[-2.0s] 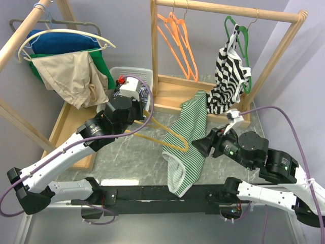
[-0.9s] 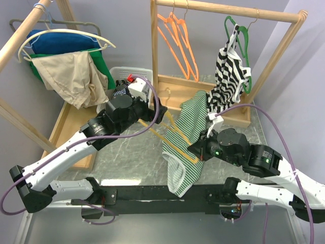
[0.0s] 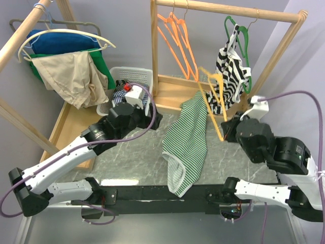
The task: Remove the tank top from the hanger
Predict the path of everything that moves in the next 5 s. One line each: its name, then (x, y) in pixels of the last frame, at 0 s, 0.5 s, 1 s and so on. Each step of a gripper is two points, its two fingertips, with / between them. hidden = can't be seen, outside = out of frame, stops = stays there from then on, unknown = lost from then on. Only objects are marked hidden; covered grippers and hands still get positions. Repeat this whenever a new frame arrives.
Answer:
yellow hanger: (213, 98) (205, 65) (197, 51) (194, 44) (195, 43) (194, 44) (193, 45) stops
green and white striped tank top: (186, 142) (186, 142) (186, 142) (186, 142) (186, 142) (186, 142) (185, 142) (181, 142) (170, 146) (160, 150) (160, 150)
robot's left gripper: (144, 111)/(162, 115) (150, 118)/(166, 122) (151, 120)/(167, 124) (152, 122)/(168, 126) (169, 131)/(184, 137) (182, 135)/(196, 140) (181, 134)/(191, 137) (182, 124)/(182, 124) (164, 135)/(164, 135) (149, 145)/(165, 150) (150, 151)/(167, 153)
robot's right gripper: (222, 121)/(222, 121) (216, 86)/(216, 86) (206, 66)/(206, 66) (201, 69)/(203, 69) (218, 84)/(240, 88) (227, 103)/(247, 107) (215, 113)/(233, 117) (215, 114)/(233, 118) (211, 116)/(229, 121) (209, 117)/(227, 122) (208, 119)/(225, 123)

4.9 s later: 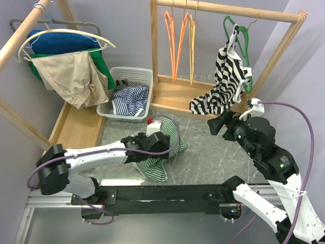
green and white striped tank top: (160, 150) (160, 150) (157, 140) (127, 102) (125, 77) (129, 79) (131, 86) (130, 88) (130, 88) (130, 87) (129, 85)
robot's left gripper: (150, 149)/(167, 151) (154, 158)/(162, 159) (157, 134)/(157, 134) (128, 86)/(129, 86) (122, 56)/(123, 56) (130, 65)/(130, 65) (129, 82)/(130, 82) (127, 90)/(128, 90) (118, 86)/(134, 83) (131, 101)/(148, 101) (133, 111)/(149, 112)
robot's right gripper: (208, 119)/(225, 123) (207, 120)/(225, 124) (206, 121)/(224, 125) (204, 121)/(221, 125) (201, 121)/(218, 125) (196, 121)/(213, 124) (197, 122)/(214, 124) (202, 123)/(219, 126) (208, 121)/(225, 125) (223, 105)/(241, 113) (232, 90)/(252, 101)

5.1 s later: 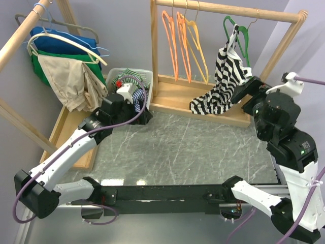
green hanger: (240, 53) (240, 53) (240, 53) (246, 52) (254, 51) (255, 50) (249, 49) (243, 48) (241, 46) stops
black and white striped tank top: (226, 81) (226, 81) (226, 81) (230, 82) (233, 83) (233, 82) (230, 80) (227, 78) stops
robot's left gripper: (136, 114)/(152, 115) (144, 118)/(159, 121) (146, 119)/(160, 122) (147, 120)/(162, 123) (147, 121)/(162, 124) (147, 122)/(162, 125) (147, 120)/(161, 123) stops
robot's right gripper: (235, 85)/(256, 96) (243, 80)/(258, 87) (246, 85)/(258, 90) (250, 83)/(257, 86) (250, 83)/(250, 83) (247, 80)/(247, 80) (242, 73)/(242, 73) (236, 75)/(236, 75) (230, 80)/(232, 80) (231, 77)/(237, 78) (234, 77)/(236, 78)

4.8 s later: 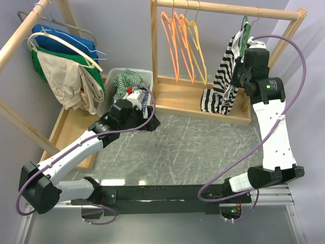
green hanger: (243, 46) (243, 45) (243, 45) (240, 48) (237, 51) (236, 50) (237, 51) (236, 48) (241, 45) (248, 44) (246, 51)
black and white striped tank top: (225, 77) (225, 77) (225, 76) (223, 78) (223, 81) (221, 82) (219, 83) (221, 80) (223, 77) (225, 74) (227, 77)
robot's left gripper: (145, 120)/(160, 122) (145, 120)/(160, 122) (144, 119)/(159, 121) (142, 117)/(157, 119) (140, 116)/(155, 117) (139, 117)/(154, 118) (137, 118)/(153, 119) stops
robot's right gripper: (233, 77)/(237, 78) (235, 78)/(236, 78) (237, 71)/(238, 71) (236, 69)/(237, 69) (240, 64)/(241, 64) (237, 65)/(238, 65) (235, 71)/(238, 72) (231, 71)/(234, 71) (239, 70)/(239, 70) (245, 64)/(245, 64) (244, 72)/(244, 72)

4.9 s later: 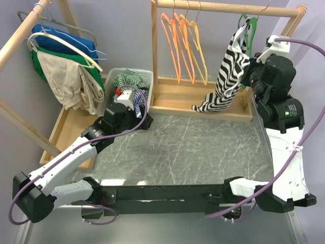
green hanger: (247, 46) (241, 72) (225, 101) (211, 125) (201, 133) (195, 131) (192, 130) (184, 129) (175, 126) (172, 125) (173, 129)
black and white striped tank top: (227, 74) (225, 87) (215, 112) (206, 132) (199, 140) (196, 142) (194, 141) (190, 141) (184, 138) (179, 136) (177, 139)
robot's left gripper: (136, 118)/(152, 118) (135, 119)/(151, 120) (135, 114)/(152, 115) (135, 113)/(152, 114) (144, 111)/(159, 114) (157, 116)/(170, 121) (159, 118)/(173, 123) (151, 115)/(167, 118) (145, 122)/(161, 125) (146, 117)/(157, 119) (149, 113)/(149, 113)
robot's right gripper: (247, 67)/(247, 67) (244, 91)/(244, 91) (240, 127)/(240, 127) (228, 145)/(228, 145) (218, 153)/(218, 153) (211, 145)/(211, 145) (211, 144)/(211, 144) (195, 147)/(195, 147) (191, 137)/(191, 137) (188, 139)/(188, 139) (188, 143)/(188, 143)

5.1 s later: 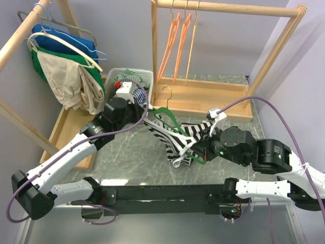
black and white striped tank top: (177, 139) (172, 139) (173, 139) (173, 139) (173, 139) (172, 141) (170, 143) (167, 140) (167, 140) (169, 143) (171, 144)
robot's left gripper: (143, 108)/(143, 108) (135, 107)/(135, 107) (134, 110)/(138, 109) (131, 113)/(141, 112) (139, 109)/(140, 109) (125, 120)/(141, 119) (123, 124)/(140, 122) (121, 113)/(132, 111) (131, 115)/(131, 115) (128, 118)/(134, 116) (123, 120)/(135, 119)
robot's right gripper: (191, 145)/(191, 145) (194, 147)/(195, 147) (196, 146)/(196, 146) (197, 145)/(197, 145) (196, 145)/(196, 145) (196, 145)/(196, 145) (194, 145)/(194, 145) (192, 146)/(192, 146) (191, 148)/(191, 148) (196, 148)/(196, 148) (198, 149)/(198, 149)

